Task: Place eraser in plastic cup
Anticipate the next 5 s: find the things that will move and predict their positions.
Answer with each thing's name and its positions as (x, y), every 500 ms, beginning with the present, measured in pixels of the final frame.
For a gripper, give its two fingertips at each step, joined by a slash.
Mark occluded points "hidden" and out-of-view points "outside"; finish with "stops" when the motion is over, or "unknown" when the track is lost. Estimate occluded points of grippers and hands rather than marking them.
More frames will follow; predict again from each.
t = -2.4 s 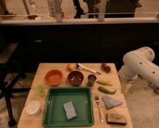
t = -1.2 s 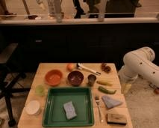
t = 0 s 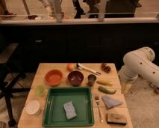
robot's right gripper: (123, 93)/(118, 75) (123, 94)/(119, 76) (128, 108)/(125, 88) (124, 116)/(122, 96) (122, 120)/(120, 101) (122, 125)/(122, 105) (120, 126)/(122, 107) (121, 127)/(122, 108) (120, 127)/(120, 109) (120, 122)/(119, 114) (120, 118)/(120, 117)

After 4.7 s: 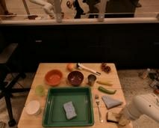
wooden eraser with black felt: (117, 118) (117, 118) (119, 116) (121, 109) (117, 101) (117, 101) (109, 100) (91, 100) (74, 100) (66, 100) (57, 100)
robot's right gripper: (120, 120)/(120, 116) (120, 118)/(120, 117) (122, 116)/(122, 114) (126, 108)/(126, 107) (120, 101)/(120, 99) (120, 101)/(120, 99) (115, 99)/(115, 98) (94, 98)/(94, 97) (74, 98)/(74, 97) (55, 96)/(54, 95) (54, 96)/(53, 95)

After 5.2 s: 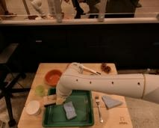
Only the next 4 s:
wooden eraser with black felt: (54, 100) (48, 96) (42, 92) (37, 88) (36, 89) (37, 88) stops
robot's right gripper: (56, 97)/(56, 96) (53, 94)/(53, 93) (42, 88)/(42, 87) (39, 86)/(39, 85) (38, 86)/(38, 85) (39, 86)/(39, 85) (40, 86)/(40, 85) (40, 90)/(39, 81) (41, 92)/(39, 79)

